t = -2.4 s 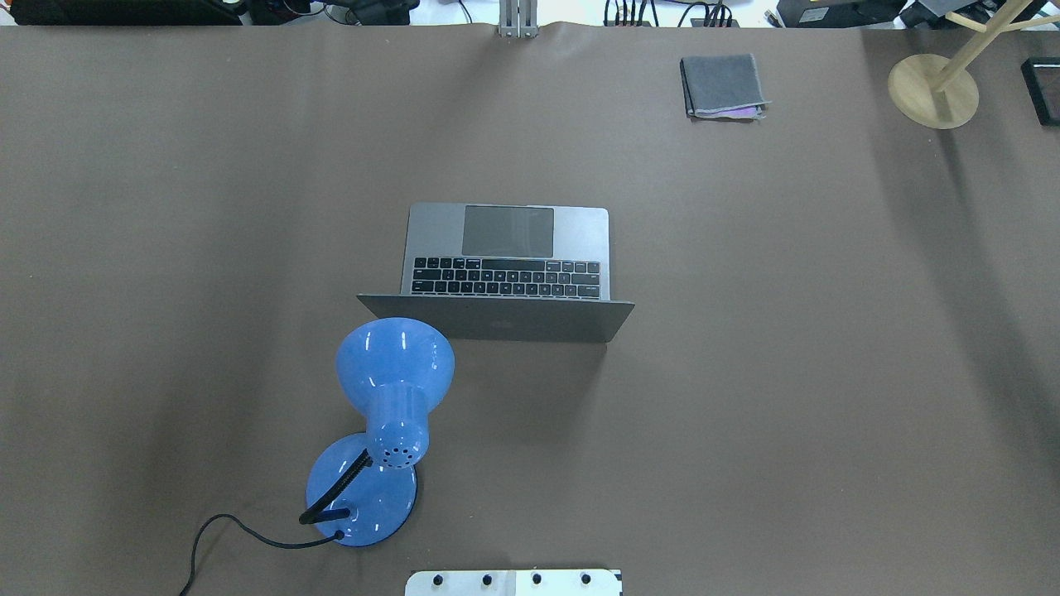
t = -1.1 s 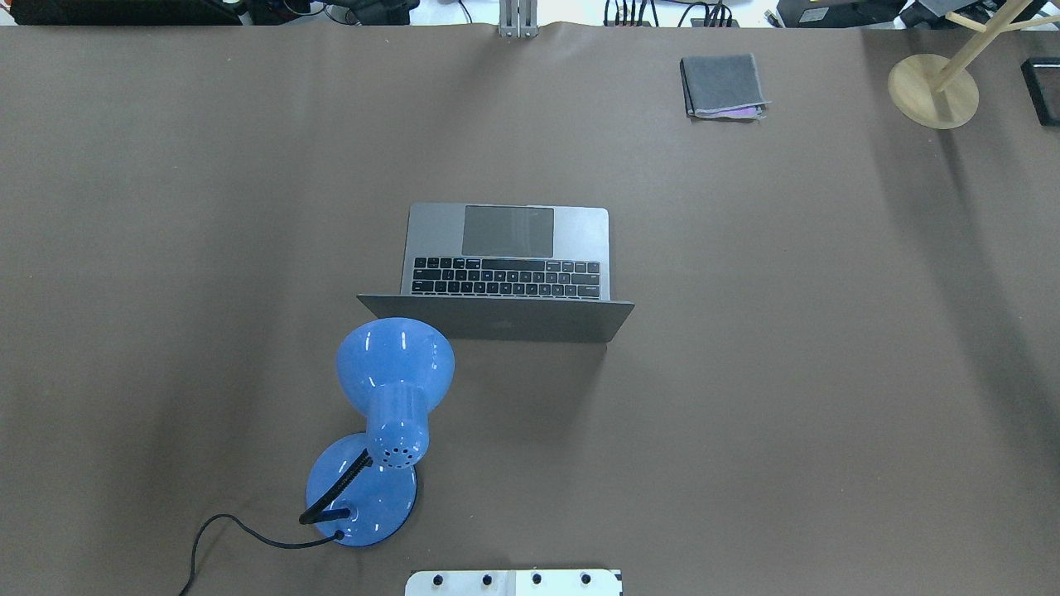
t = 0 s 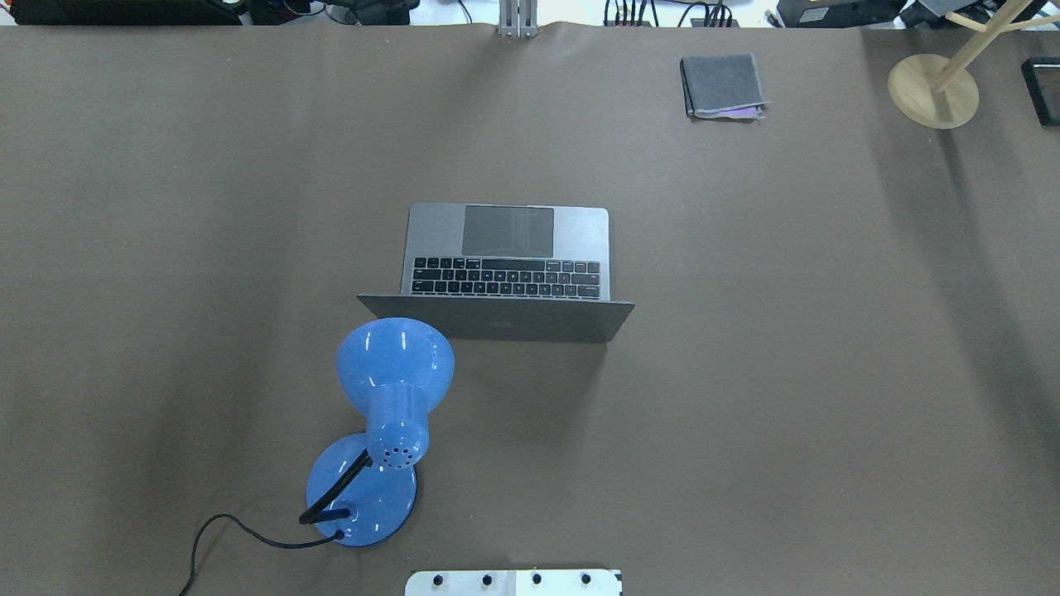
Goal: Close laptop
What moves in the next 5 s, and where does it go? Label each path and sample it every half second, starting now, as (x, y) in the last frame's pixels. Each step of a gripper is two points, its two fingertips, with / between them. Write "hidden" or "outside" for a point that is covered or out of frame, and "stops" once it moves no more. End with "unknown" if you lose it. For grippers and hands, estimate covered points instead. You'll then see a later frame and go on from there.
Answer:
robot's left gripper: outside outside outside outside outside (129, 184)/(145, 181) (236, 235)/(236, 235) (304, 300)/(304, 300) (336, 337)/(336, 337) (366, 358)/(366, 358) (390, 367)/(390, 367)
robot's right gripper: outside outside outside outside (953, 162)/(1007, 154) (867, 171)/(885, 172) (808, 219)/(808, 219) (711, 320)/(711, 320) (664, 366)/(664, 366) (649, 378)/(649, 378) (633, 378)/(633, 378)

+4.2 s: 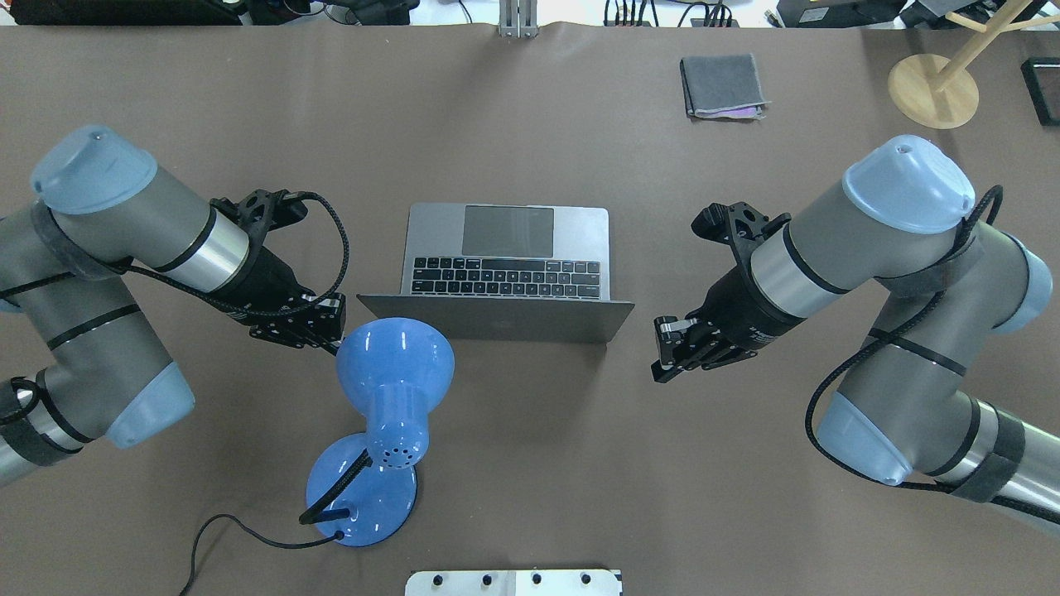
robot's left gripper: (350, 351)/(350, 351) (379, 365)/(379, 365) (396, 367)/(396, 367) (399, 365)/(399, 365) (417, 337)/(417, 337) (417, 251)/(417, 251) (408, 220)/(408, 220) (407, 221)/(407, 221) (431, 214)/(431, 214) (441, 219)/(441, 219) (446, 213)/(446, 213)
robot's right gripper: (656, 374)/(656, 374) (643, 381)/(643, 381) (622, 365)/(622, 365) (616, 314)/(616, 314) (606, 290)/(606, 290) (604, 275)/(604, 275) (588, 240)/(588, 240) (583, 215)/(583, 215) (577, 209)/(577, 209) (576, 207)/(576, 207) (565, 197)/(565, 197)

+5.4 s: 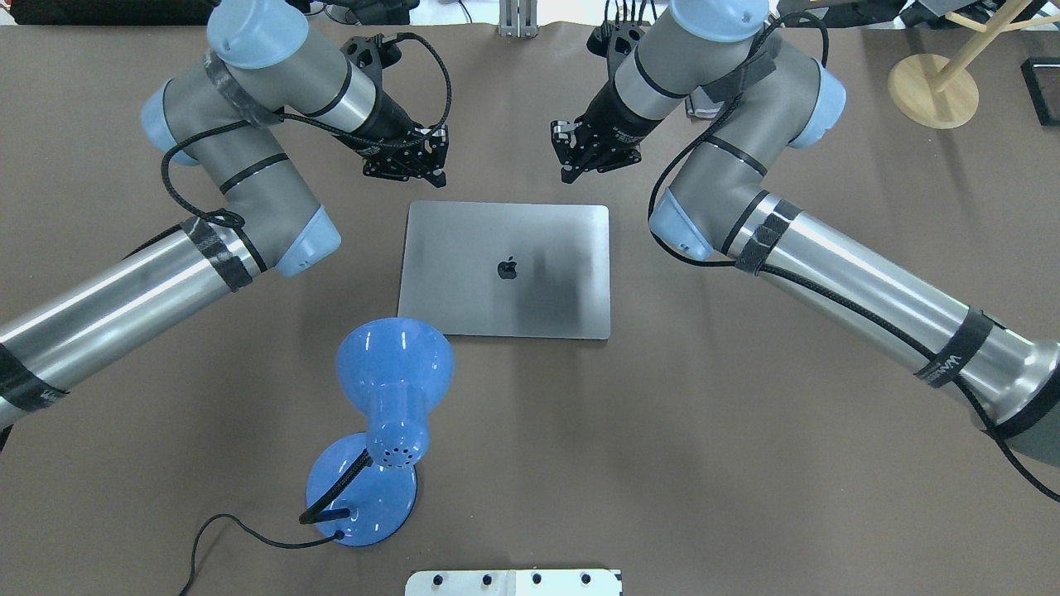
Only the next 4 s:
robot's left gripper: (442, 183)/(442, 183) (359, 152)/(380, 143) (139, 115)/(192, 93) outside outside outside outside outside outside
robot's right gripper: (565, 178)/(565, 178) (609, 146)/(618, 149) (761, 100)/(806, 104) (903, 140)/(962, 126) outside outside outside stops

